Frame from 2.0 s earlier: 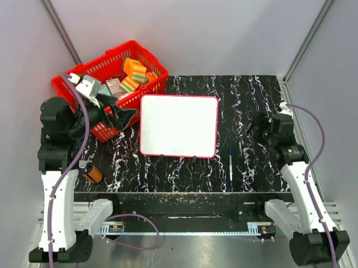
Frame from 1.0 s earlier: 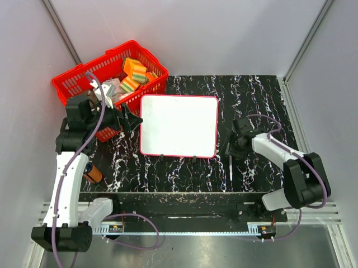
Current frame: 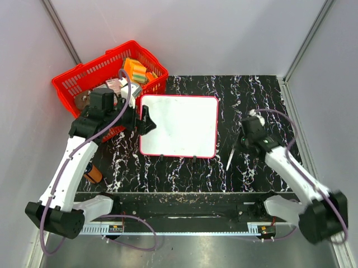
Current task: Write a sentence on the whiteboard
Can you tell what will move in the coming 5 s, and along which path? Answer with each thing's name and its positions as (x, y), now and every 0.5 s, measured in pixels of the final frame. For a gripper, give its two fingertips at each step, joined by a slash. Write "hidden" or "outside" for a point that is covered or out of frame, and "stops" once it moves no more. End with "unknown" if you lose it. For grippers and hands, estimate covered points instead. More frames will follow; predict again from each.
white marker with blue cap: (232, 154) (218, 129) (181, 117) (175, 109) (168, 109) (167, 117) stops
robot's left gripper: (140, 117)/(156, 125) (162, 123)/(171, 133) (171, 122)/(177, 131) (174, 129)/(175, 129) (165, 128)/(166, 129) (166, 137)/(166, 138) (165, 138)/(165, 139) stops
robot's right gripper: (235, 147)/(235, 147) (222, 119)/(222, 119) (178, 111)/(178, 111) (177, 106)/(180, 106) (189, 119)/(203, 113) (163, 137)/(169, 128) (161, 136)/(163, 127) (160, 129)/(162, 122) (157, 128)/(158, 126) (157, 129)/(158, 126) (158, 126)/(158, 126)

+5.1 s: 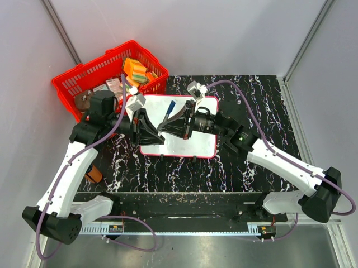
white marker with blue cap: (166, 118) (180, 126) (195, 133) (205, 138) (208, 140) (211, 141) (213, 142) stops
robot's left gripper: (165, 139)/(165, 141) (162, 127)/(165, 144) (146, 130)/(158, 141) (132, 130)/(148, 135) (138, 130)/(152, 135) (144, 135)/(153, 138) (145, 140)/(152, 142) (146, 143)/(153, 146) (147, 144)/(153, 147) (145, 146)/(154, 151) (137, 137)/(150, 146)
robot's right gripper: (159, 126)/(159, 126) (176, 128)/(176, 128) (194, 136)/(194, 136) (200, 140)/(200, 140) (204, 141)/(204, 141) (205, 143)/(205, 143) (208, 143)/(208, 143) stops

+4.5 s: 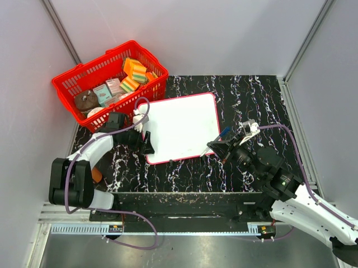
red-framed whiteboard: (180, 128) (180, 128) (180, 128) (180, 128) (181, 128) (184, 127) (187, 127) (183, 127) stops
robot's left gripper: (145, 146)/(154, 151) (136, 137)/(149, 146) (137, 132)/(149, 140) (140, 138)/(149, 141) (142, 135)/(150, 138) (148, 133)/(150, 134) (151, 134)/(151, 134) (148, 137)/(148, 137) (147, 137)/(148, 139) (146, 136)/(148, 140) (146, 132)/(149, 137)

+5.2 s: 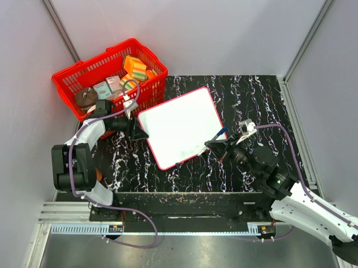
white marker with blue cap: (212, 141) (212, 141) (212, 141) (213, 142) (213, 142) (211, 142) (209, 140) (207, 138) (206, 137) (205, 136) (199, 127)
robot's left gripper: (145, 132)/(149, 136) (146, 130)/(150, 135) (147, 129)/(151, 133) (152, 134)/(152, 134) (151, 136)/(151, 136) (151, 137)/(152, 137) (151, 138)/(152, 138) stops
robot's right gripper: (207, 142)/(207, 142) (207, 142)/(207, 142) (207, 142)/(207, 142) (208, 142)/(208, 142) (208, 143)/(208, 143) (205, 142)/(205, 142) (204, 138)/(204, 138) (202, 139)/(202, 139) (202, 138)/(202, 138) (200, 136)/(200, 136) (193, 130)/(193, 130)

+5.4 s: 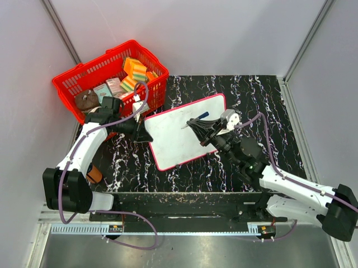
white marker with blue cap: (195, 121) (189, 126) (190, 129) (188, 129) (185, 125) (181, 120) (177, 116) (177, 113) (177, 110) (178, 108) (179, 112)
robot's left gripper: (152, 140)/(153, 140) (153, 139)/(153, 139) (153, 139)/(153, 139) (153, 139)/(153, 139) (154, 137)/(154, 137) (154, 135)/(155, 135) (153, 135)/(154, 135) (152, 135)/(153, 135) (151, 135)/(153, 136) (149, 135)/(151, 136) (135, 144)/(135, 144)
robot's right gripper: (190, 120)/(190, 120) (182, 124)/(182, 124) (185, 125)/(185, 125) (183, 127)/(183, 127) (183, 126)/(183, 126) (180, 126)/(180, 126) (175, 113)/(175, 113) (169, 103)/(169, 103) (172, 100)/(172, 100) (174, 107)/(174, 107) (173, 117)/(173, 117)

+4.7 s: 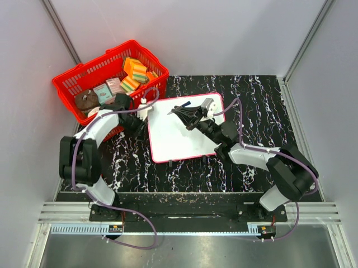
white marker with blue cap: (178, 108) (179, 114) (183, 116) (192, 113) (198, 112) (200, 112) (201, 112) stops
robot's left gripper: (142, 138)/(143, 139) (134, 144)/(134, 144) (138, 142)/(138, 142) (139, 138)/(139, 138) (143, 140)/(143, 140) (143, 145)/(143, 145) (145, 150)/(145, 150) (147, 150)/(147, 150) (150, 153)/(150, 153) (152, 155)/(152, 155) (139, 144)/(146, 147)
robot's right gripper: (174, 108)/(174, 108) (173, 117)/(173, 117) (180, 115)/(180, 115) (189, 110)/(189, 110) (194, 109)/(194, 109) (197, 109)/(197, 109) stops

